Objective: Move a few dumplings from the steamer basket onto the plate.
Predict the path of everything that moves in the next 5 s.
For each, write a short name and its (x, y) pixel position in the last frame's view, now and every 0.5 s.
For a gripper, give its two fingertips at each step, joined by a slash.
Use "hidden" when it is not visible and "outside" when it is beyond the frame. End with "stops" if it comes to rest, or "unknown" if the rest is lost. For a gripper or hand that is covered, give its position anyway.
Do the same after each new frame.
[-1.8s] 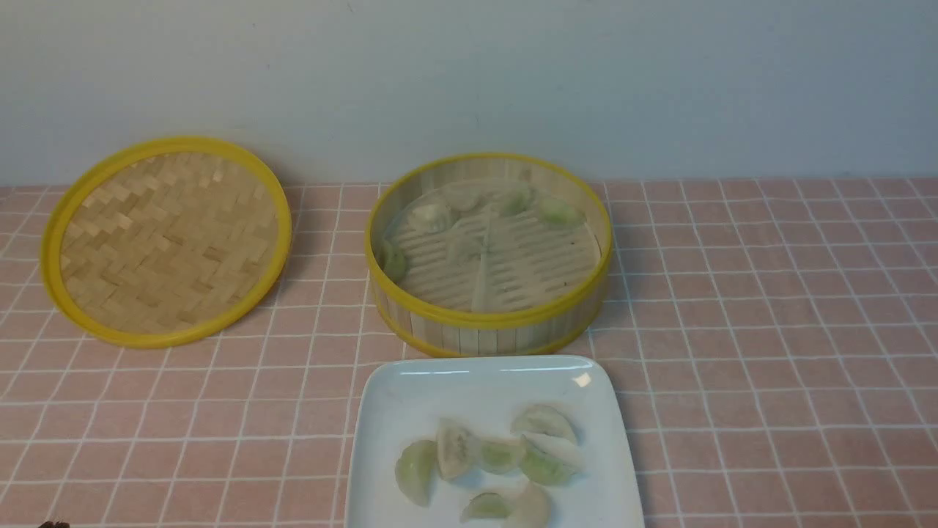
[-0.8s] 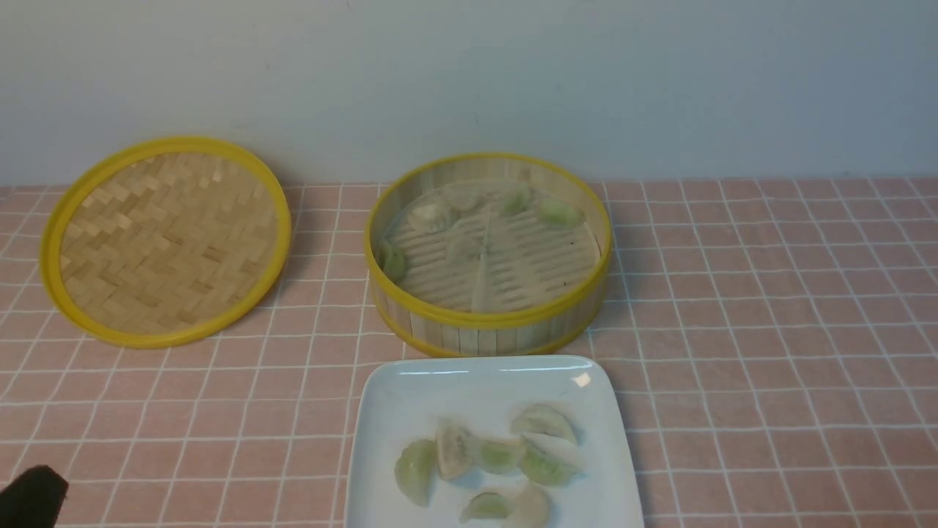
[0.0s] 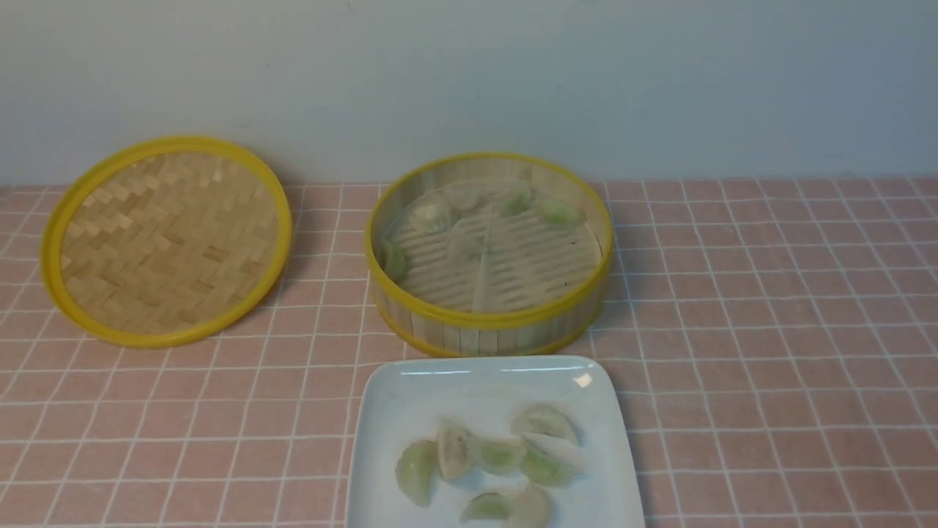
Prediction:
green dumpling: (393, 263) (393, 263) (393, 263) (393, 263) (393, 263) (393, 263) (393, 263) (394, 261) (406, 261) (423, 263) (425, 248)
robot's left gripper: outside (241, 266)/(241, 266) (373, 233)/(373, 233) (378, 225)/(408, 243) (374, 226)/(402, 245) (403, 232)/(431, 251) (390, 240)/(420, 256) (384, 239)/(414, 253) (427, 246)/(453, 255) (408, 224)/(434, 237) (421, 252)/(451, 264)

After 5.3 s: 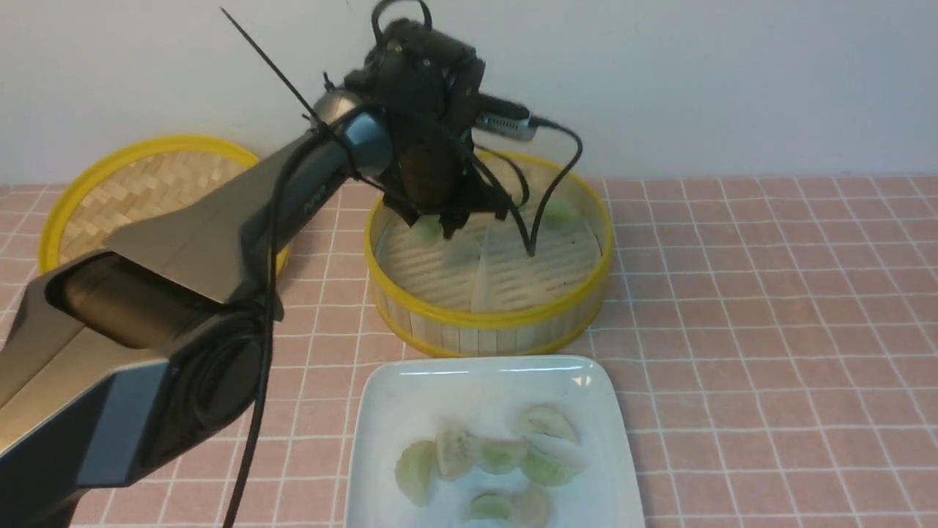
green dumpling: (425, 227) (432, 287) (439, 346) (444, 393) (444, 393) (444, 393) hidden hidden hidden (444, 393) (444, 393)
white dumpling: (463, 246) (463, 246) (463, 246) (461, 241) (450, 214) (438, 188) hidden hidden hidden hidden hidden
robot's left gripper: (420, 222)/(446, 230) (432, 312)/(462, 320) (450, 368)/(497, 392) (480, 202)/(481, 202) (457, 225)/(491, 242) (446, 212)/(462, 221) (421, 235)/(441, 244) outside (430, 469)/(458, 491) (308, 303)/(308, 303) (151, 271)/(151, 271)
robot's right gripper: outside outside outside outside outside outside outside outside (835, 279)/(835, 279) (604, 183)/(607, 182) (527, 186)/(556, 171)

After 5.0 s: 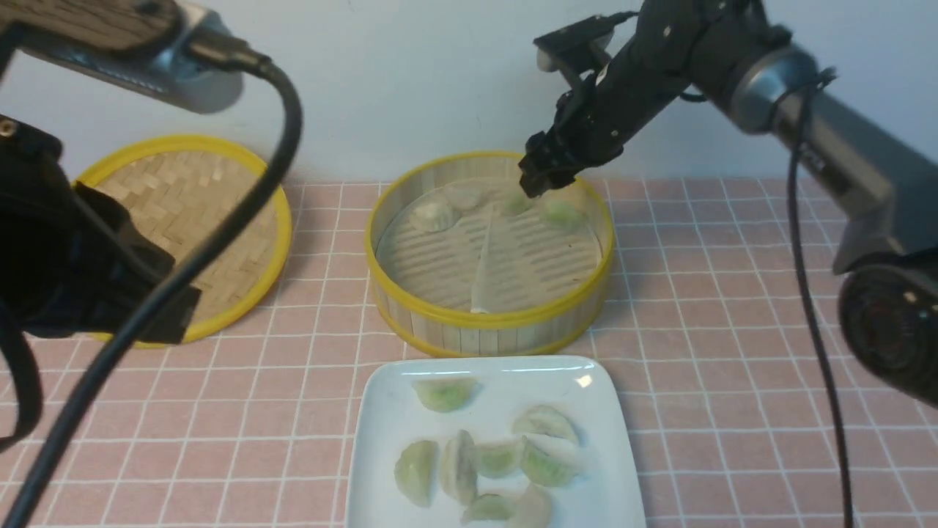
green dumpling: (558, 214) (558, 217) (576, 104) (651, 161) (635, 494) (605, 515) stops
robot's left gripper: (151, 271)/(151, 271) (98, 237)/(98, 237) (91, 232)/(91, 232) (116, 253)/(116, 253) (125, 261)/(125, 261) (133, 268)/(133, 268) (133, 268)/(133, 268) (161, 243)/(161, 243) (65, 262)/(65, 262) outside outside
robot's right gripper: (527, 186)/(556, 171) (530, 222)/(558, 203) (558, 156)/(575, 146) (613, 143)/(637, 135) (606, 471)/(628, 459) (565, 474)/(613, 458) (824, 240)/(825, 239) outside outside stops

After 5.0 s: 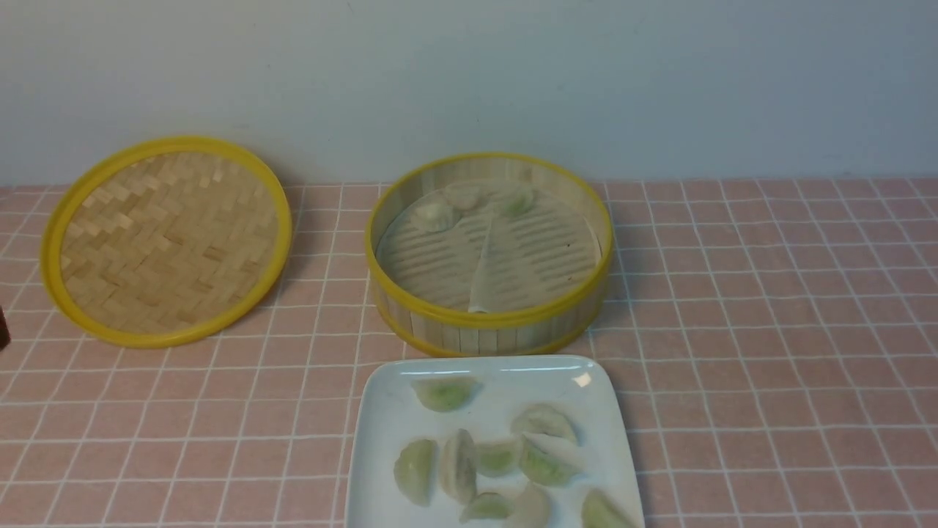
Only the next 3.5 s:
robot's left gripper: outside (35, 524)/(35, 524) outside stops

